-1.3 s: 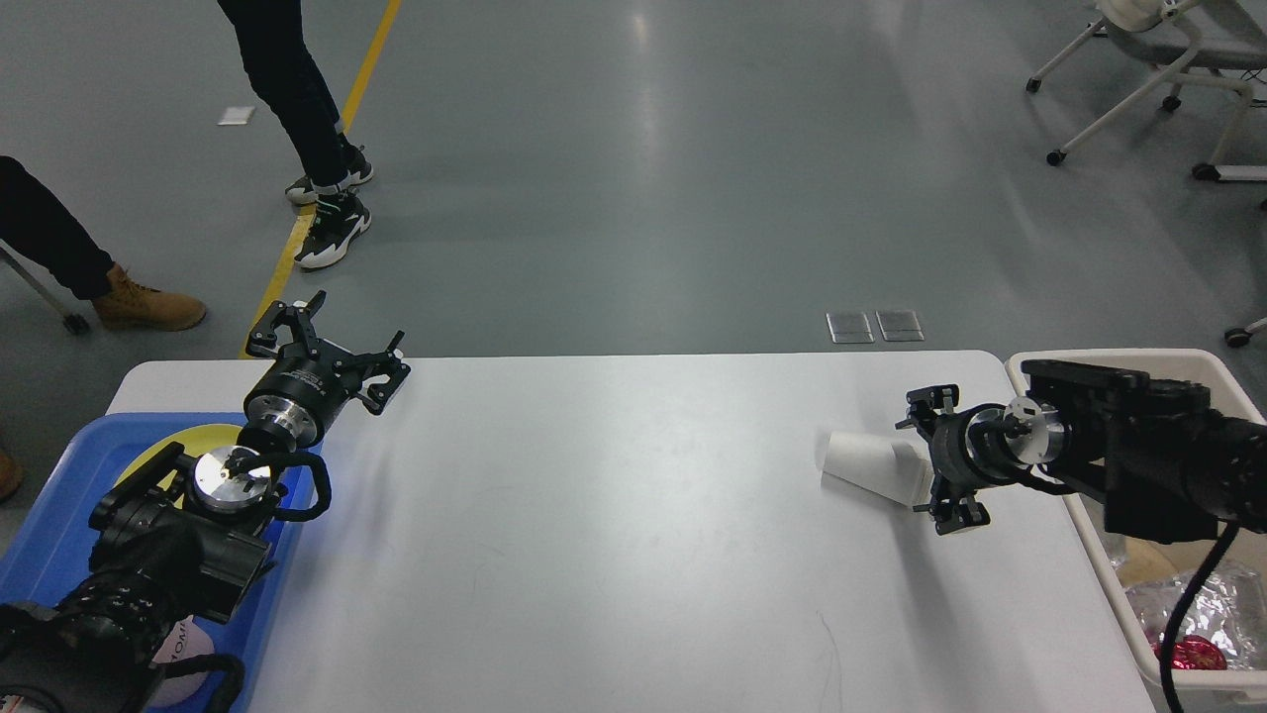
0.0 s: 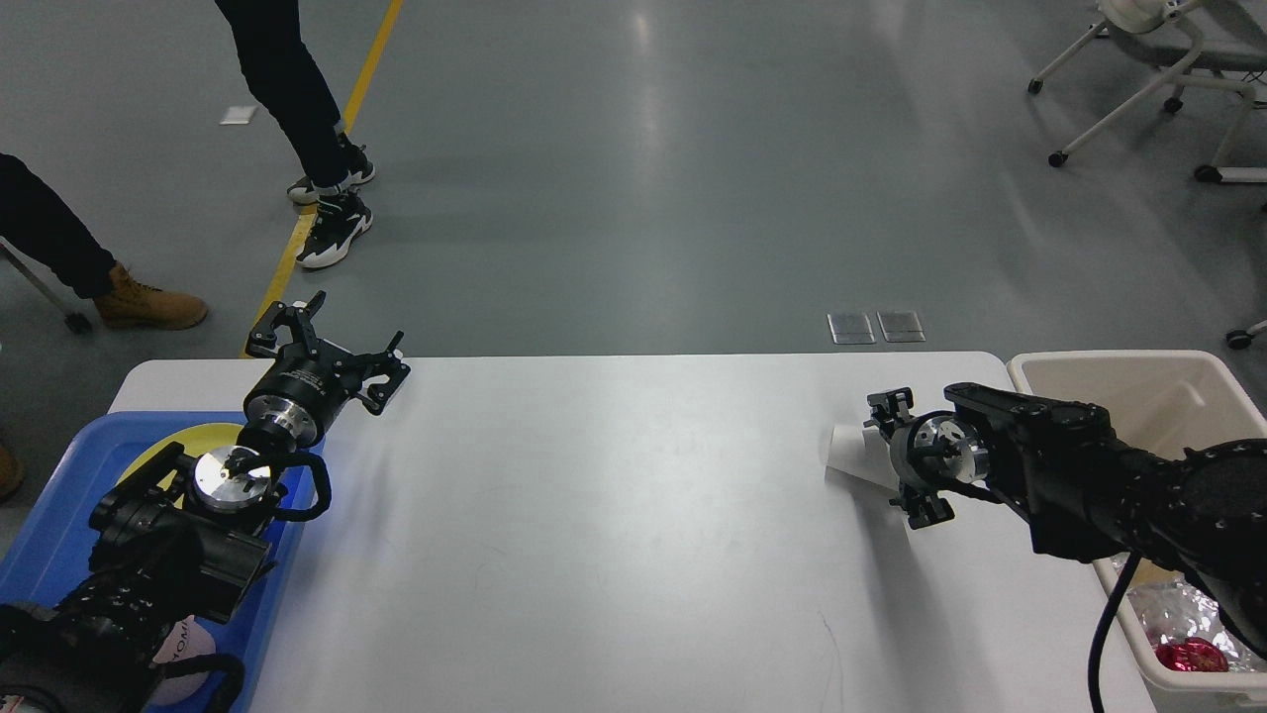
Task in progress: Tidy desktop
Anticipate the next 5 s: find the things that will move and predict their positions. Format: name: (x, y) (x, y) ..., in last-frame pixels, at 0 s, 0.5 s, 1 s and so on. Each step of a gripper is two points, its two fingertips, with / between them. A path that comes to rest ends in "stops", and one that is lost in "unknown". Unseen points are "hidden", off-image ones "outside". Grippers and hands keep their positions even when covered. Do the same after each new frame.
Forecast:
white paper cup: (873, 459) (873, 454) (871, 446) (867, 452) (872, 465) (880, 475) (882, 477) (890, 480) (898, 484) (899, 485) (954, 456)
robot's right gripper: (870, 426)/(894, 495) (870, 424)/(894, 485) (871, 422)/(891, 469) (861, 416)/(889, 483) (872, 442)/(901, 503) (870, 451)/(905, 516) (883, 445)/(920, 511) (891, 430)/(927, 496) (890, 442)/(931, 504) (888, 469)/(906, 494) (889, 459)/(897, 469)

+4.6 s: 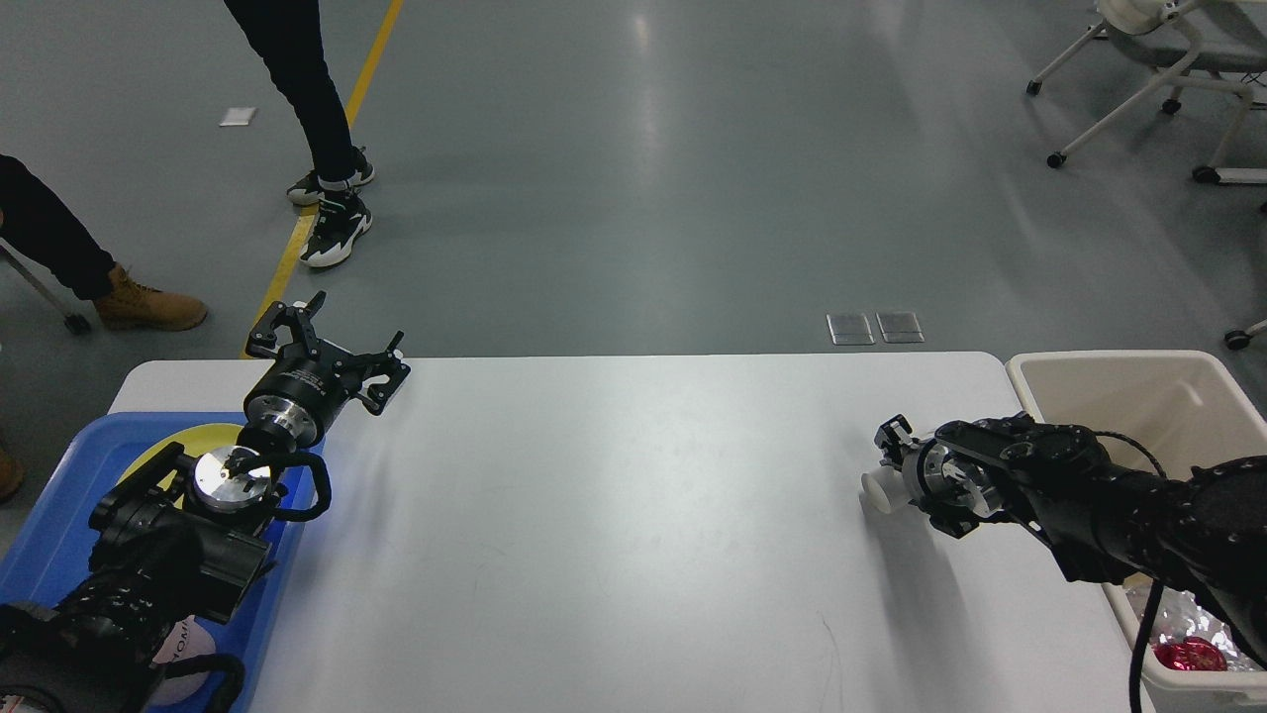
white paper cup: (899, 485) (968, 449) (1055, 401) (1175, 292) (1227, 194) hidden hidden (1172, 602) (1168, 614) (1158, 617) (1157, 619)
robot's right gripper: (889, 471)/(904, 493) (906, 455)/(906, 455) (1026, 412)/(1026, 412) (1178, 294)/(1184, 297) (1237, 190)/(1237, 190) outside outside (1191, 596)/(1225, 611) (1175, 587)/(1260, 624) (1175, 526)/(1265, 575) (1107, 300)/(1152, 368)

